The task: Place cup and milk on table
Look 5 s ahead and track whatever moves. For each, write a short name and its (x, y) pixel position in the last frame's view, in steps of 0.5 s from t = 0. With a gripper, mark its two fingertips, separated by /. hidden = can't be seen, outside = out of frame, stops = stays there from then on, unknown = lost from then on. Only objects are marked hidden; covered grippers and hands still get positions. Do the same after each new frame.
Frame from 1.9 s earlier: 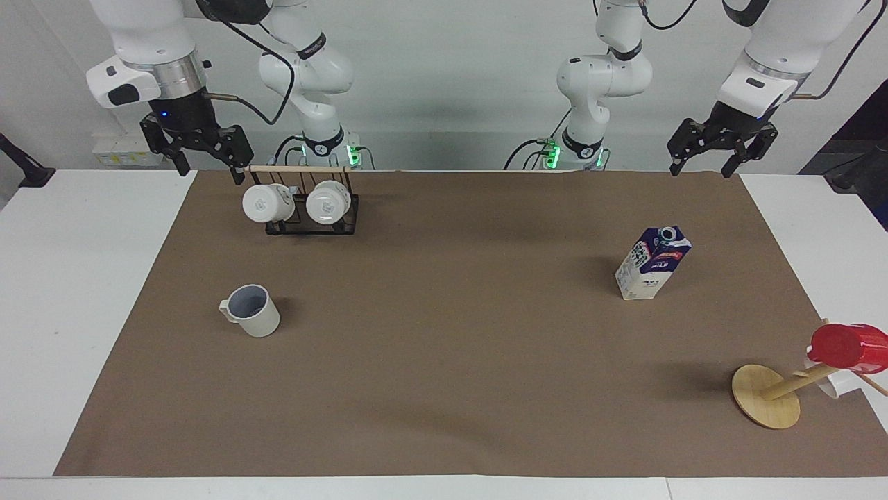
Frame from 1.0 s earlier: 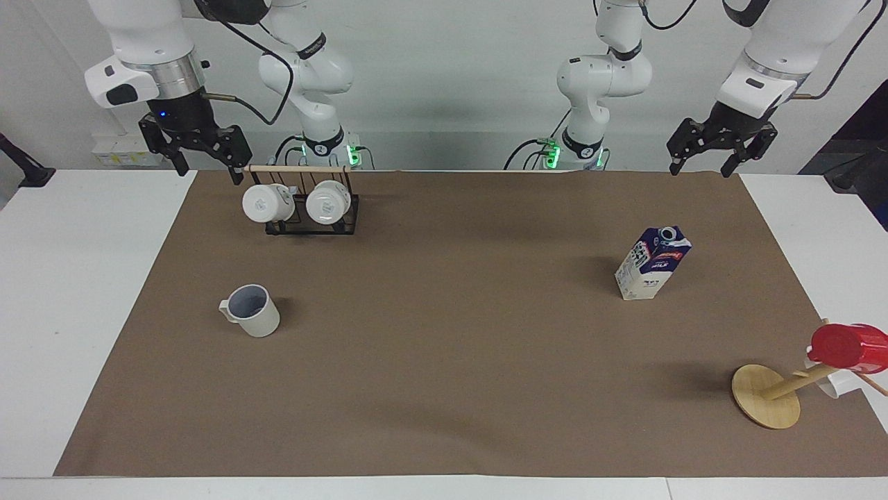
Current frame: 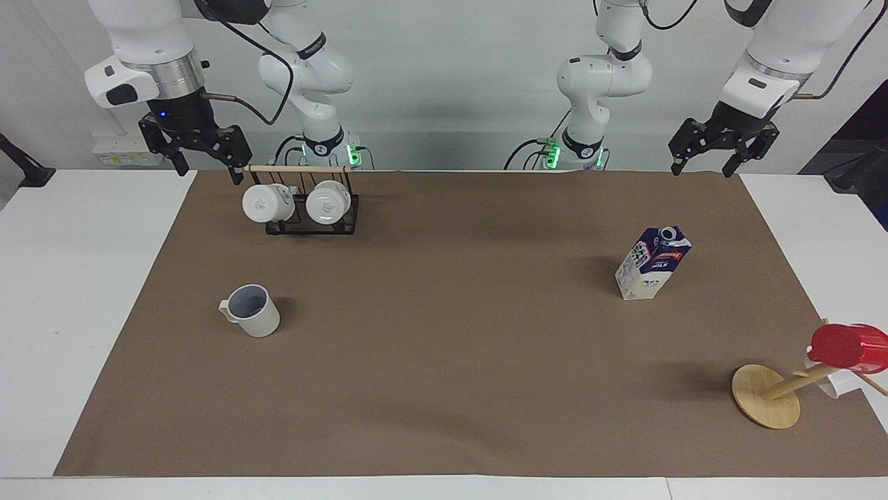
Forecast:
robot's right gripper: (185, 173)/(236, 181) (185, 173)/(236, 181) (185, 173)/(236, 181) (186, 173)/(237, 181) (185, 174)/(236, 182) (185, 204)/(236, 212) (193, 247)/(242, 254) (212, 277)/(258, 283) (236, 300)/(278, 305) (247, 305)/(280, 309) (265, 309)/(267, 309)

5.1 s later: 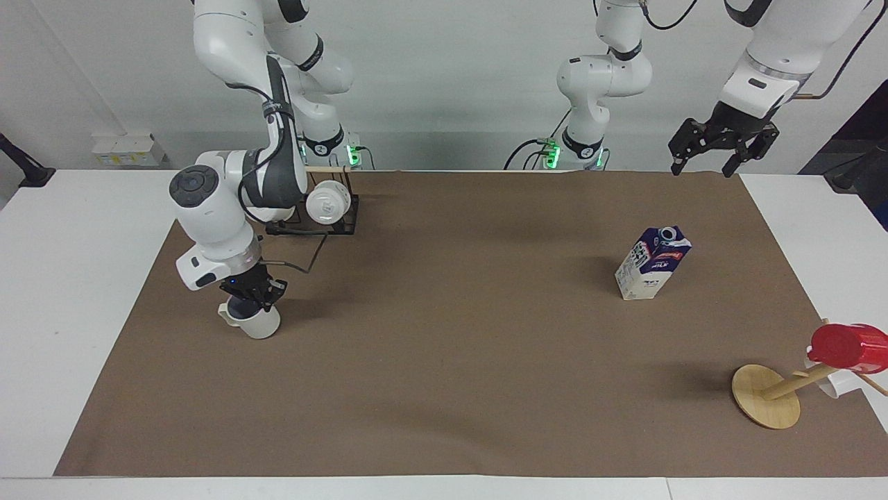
white mug with blue interior: (251, 314) (260, 304) (307, 276) (387, 248) (418, 255) (439, 270) stops
blue and white milk carton: (652, 262) (652, 262) (652, 262) (652, 262) (652, 262) (652, 262) (652, 263) (652, 264) (647, 266) (609, 265) (547, 254)
robot's left gripper: (678, 172)/(726, 173) (678, 172)/(726, 173) (675, 172)/(722, 172) (657, 193)/(700, 193) (642, 220)/(683, 220) (640, 236)/(680, 236) (641, 243)/(681, 243) (651, 247)/(677, 247) (657, 251)/(675, 251) (607, 245)/(625, 244) (544, 234)/(562, 233)
robot's right gripper: (265, 308)/(267, 309) (273, 298)/(274, 298) (319, 267)/(321, 268) (407, 239)/(408, 239) (439, 251)/(440, 251) (458, 265)/(460, 265) (455, 266)/(463, 268) (434, 254)/(472, 260) (353, 227)/(397, 237) (228, 207)/(275, 217) (212, 167)/(260, 177)

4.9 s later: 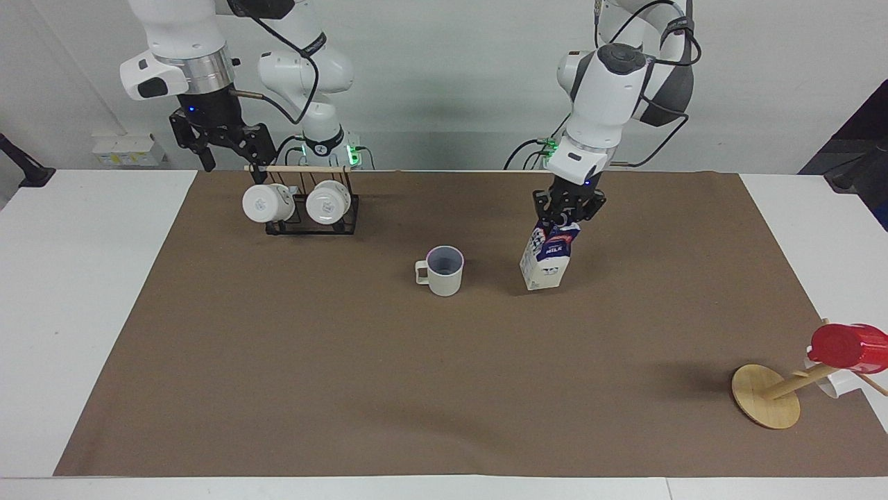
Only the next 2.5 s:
blue and white milk carton: (549, 254) (528, 257) (520, 260) stops
robot's left gripper: (549, 235)/(567, 234) (518, 245)/(535, 244) (513, 246)/(542, 244) (529, 215)/(572, 212) (608, 203)/(653, 203) (651, 185)/(698, 185)
robot's right gripper: (212, 170)/(260, 180) (212, 154)/(262, 164) stops

